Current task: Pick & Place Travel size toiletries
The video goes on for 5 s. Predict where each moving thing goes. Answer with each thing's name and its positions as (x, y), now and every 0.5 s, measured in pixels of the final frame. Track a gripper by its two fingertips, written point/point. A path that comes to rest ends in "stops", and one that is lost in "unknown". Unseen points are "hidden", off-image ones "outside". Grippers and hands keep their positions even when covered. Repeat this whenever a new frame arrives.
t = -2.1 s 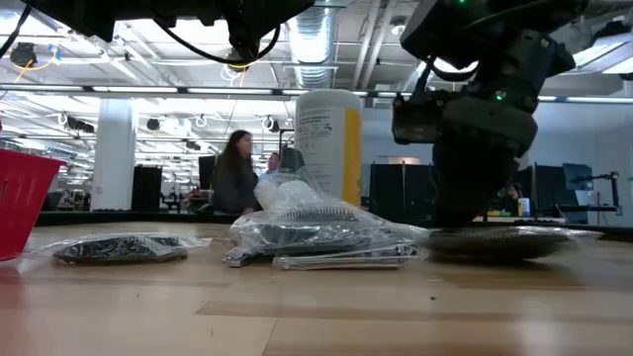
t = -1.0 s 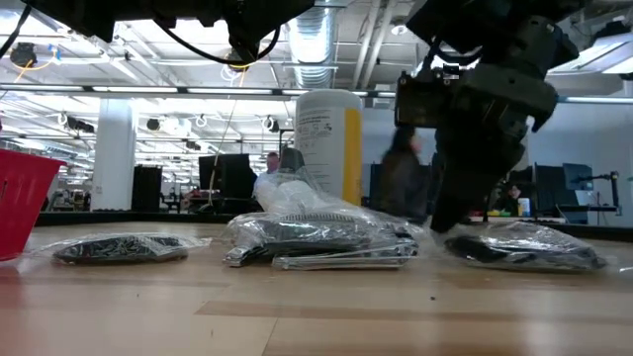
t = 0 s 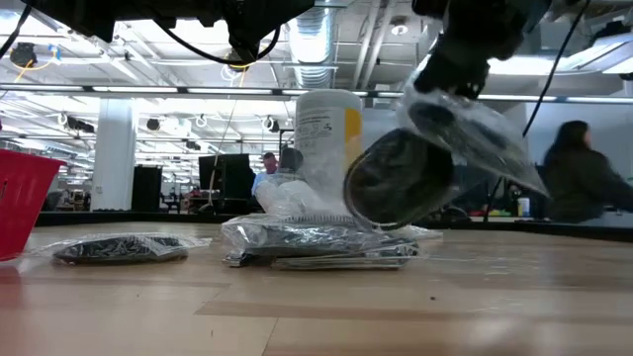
black eye mask in clear bag: (472, 138) (434, 89) (398, 40) (380, 10) (373, 3) (367, 2) (360, 1) (354, 1) (355, 1) (356, 2) (340, 5)
black eye mask in clear bag: (399, 179) (419, 224) (427, 242) stops
robot's left gripper: outside outside outside (314, 6)/outside (317, 0)/outside (317, 4)/outside outside outside outside outside outside
robot's right gripper: (415, 89)/(415, 89) (408, 25)/(408, 25) outside outside outside outside outside outside outside outside outside

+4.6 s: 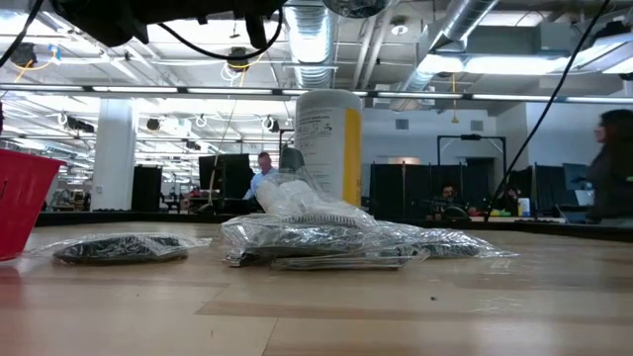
black eye mask in clear bag: (356, 2) (336, 6) (315, 10) (242, 10) (105, 19) (34, 49) (24, 81) (15, 114) (15, 121) (19, 128) (21, 133)
robot's left gripper: outside outside outside outside outside outside outside outside outside outside (16, 50)/outside

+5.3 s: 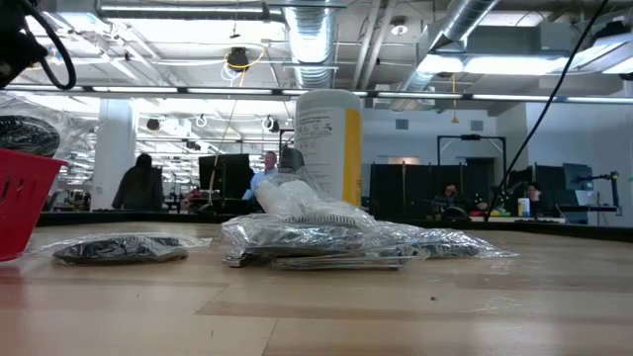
bag of white cotton swabs: (305, 201) (305, 201) (305, 201) (305, 201) (305, 201) (305, 201) (305, 202) (309, 204) (305, 200) (282, 141) (240, 86)
robot's left gripper: (50, 53)/(31, 31) (127, 101)/(123, 88) (174, 128)/(172, 117) (217, 144)/(219, 134) (254, 165)/(261, 149) (277, 182)/(290, 166) (281, 193)/(293, 181) (286, 190)/(286, 190) (284, 188)/(284, 188) (270, 114)/(270, 114) (227, 60)/(227, 60)

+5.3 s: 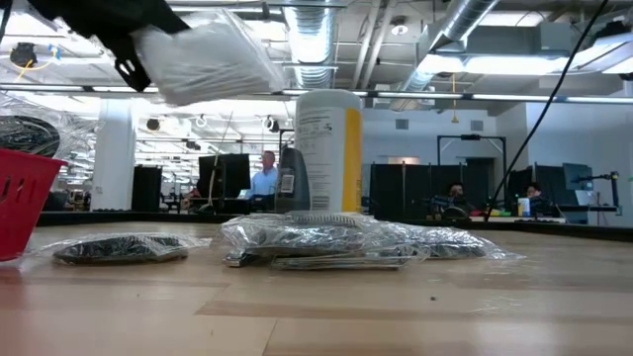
bag of white cotton swabs: (209, 59) (116, 41) hidden hidden hidden hidden hidden hidden hidden hidden hidden
robot's left gripper: (191, 36)/(191, 36) (111, 7)/(111, 7) outside outside outside outside outside outside outside outside outside

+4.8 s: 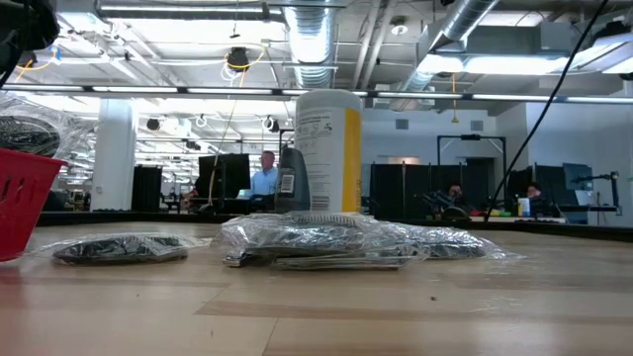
small dark grey bottle: (293, 188) (293, 188) (293, 188) (293, 188) (293, 188) (293, 188) (293, 188) (294, 188) (307, 187) (319, 187) (323, 187)
robot's left gripper: outside outside (42, 60)/(25, 39) (148, 92)/(147, 83) (212, 119)/(215, 114) (247, 143)/(256, 138) (271, 149)/(284, 141) (282, 161)/(297, 153) (304, 164)/(320, 157) (316, 166)/(333, 162) (320, 168)/(335, 164)

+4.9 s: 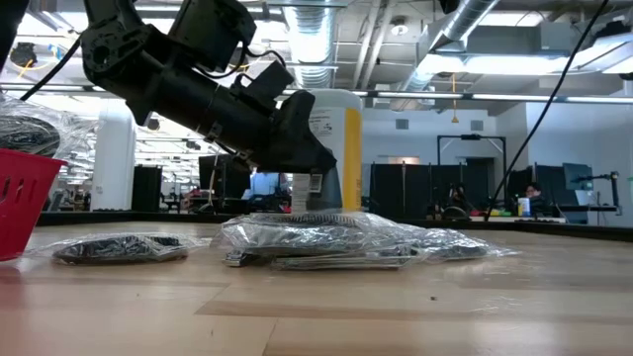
small dark grey bottle: (323, 187) (323, 187) (323, 187) (323, 187) (324, 159) (326, 114) (328, 72) (333, 45) (338, 19) (331, 15) (328, 21)
robot's left gripper: (320, 168)/(335, 164) (318, 168)/(337, 162) (322, 170)/(342, 164) (328, 183)/(349, 180) (330, 183)/(346, 181) (335, 154)/(351, 148) (327, 49)/(339, 29) (318, 12)/outside outside (346, 5)/outside (347, 6)/outside
robot's right gripper: outside outside outside outside outside outside outside outside outside (340, 2)/(347, 19) outside/(347, 16)

